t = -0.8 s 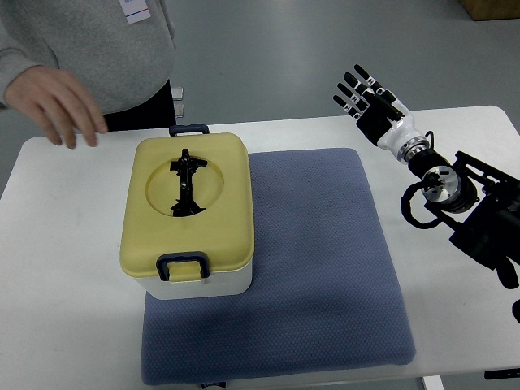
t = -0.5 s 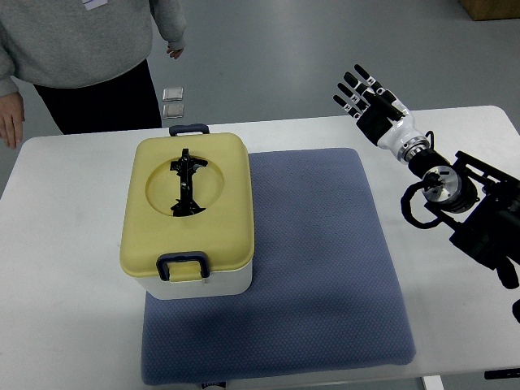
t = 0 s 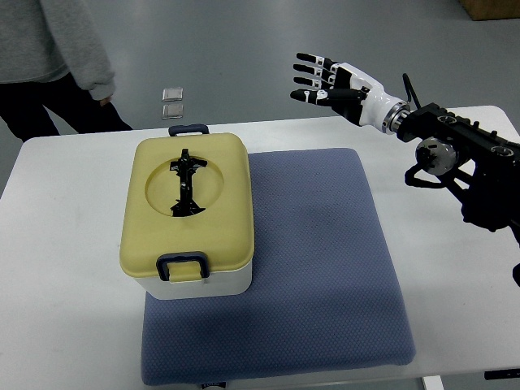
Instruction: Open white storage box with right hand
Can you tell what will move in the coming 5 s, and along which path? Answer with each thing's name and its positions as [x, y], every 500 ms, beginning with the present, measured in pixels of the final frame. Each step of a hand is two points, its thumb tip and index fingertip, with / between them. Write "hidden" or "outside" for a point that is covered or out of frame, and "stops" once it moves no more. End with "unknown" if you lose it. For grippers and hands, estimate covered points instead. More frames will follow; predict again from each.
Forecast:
yellow lid with black handle: [188, 204] [188, 204] [188, 204] [188, 204] [188, 204] [186, 203] [181, 202] [167, 182] [245, 145] [372, 152] [360, 205]
black and white robot hand: [292, 95]/[298, 56] [244, 130]/[206, 90] [206, 161]/[134, 121] [205, 175]/[136, 137] [196, 183]/[129, 147] [192, 181]/[138, 160] [185, 175]/[155, 171] [182, 144]/[157, 144] [265, 100]/[240, 100] [397, 111]/[368, 113] [387, 171]/[362, 171]

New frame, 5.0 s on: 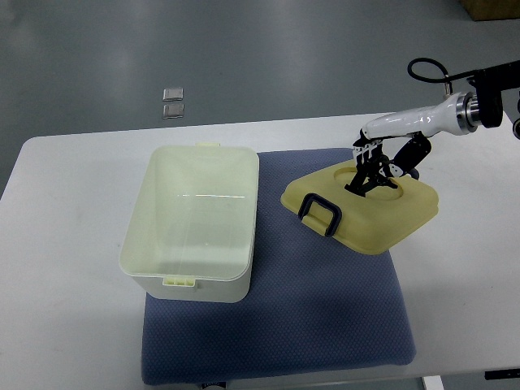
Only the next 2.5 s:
yellow lid with black handle: [360, 206] [334, 242] [335, 246] stops
black and white robot hand: [387, 171]/[362, 171] [355, 218]/[333, 217] [346, 182]/[322, 149] [338, 146]/[313, 82] [388, 64]/[370, 32] [382, 89]/[370, 60]

